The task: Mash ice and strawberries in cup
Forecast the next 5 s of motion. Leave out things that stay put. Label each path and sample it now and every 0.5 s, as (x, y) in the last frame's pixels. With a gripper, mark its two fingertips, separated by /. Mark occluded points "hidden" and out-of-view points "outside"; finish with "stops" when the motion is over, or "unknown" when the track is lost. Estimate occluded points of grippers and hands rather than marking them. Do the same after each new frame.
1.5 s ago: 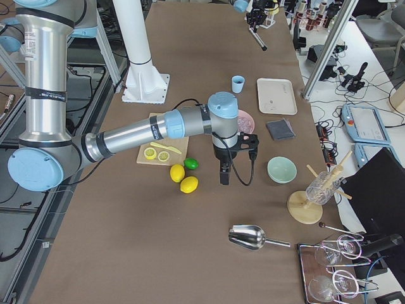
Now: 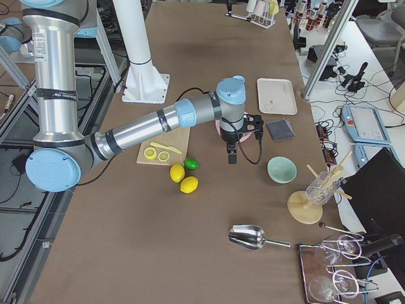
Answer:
steel muddler with black tip: (238, 16) (235, 24) (233, 30) stops
robot's left gripper: (229, 15)/(229, 16) (225, 22)/(225, 23) (223, 25)/(223, 27) (225, 22)/(224, 26) (241, 10)/(242, 14) outside/(255, 1) outside outside outside outside/(238, 1) outside/(238, 2)
robot's right gripper: (231, 144)/(232, 163) (231, 143)/(232, 162) (230, 144)/(231, 163) (230, 144)/(230, 163) (230, 144)/(231, 163) (229, 144)/(231, 163) (229, 143)/(231, 162) (228, 147)/(230, 165) (223, 156)/(225, 175) (219, 174)/(221, 195) (219, 179)/(221, 201)

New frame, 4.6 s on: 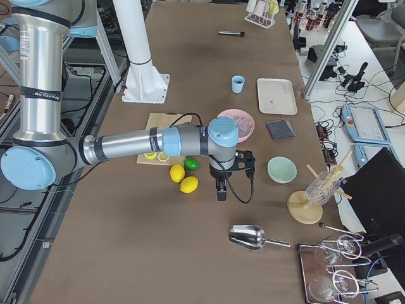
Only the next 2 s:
robot's right gripper: (219, 176)/(221, 198) (220, 179)/(221, 201) (221, 179)/(223, 201) (218, 182)/(218, 205) (216, 187)/(216, 209)

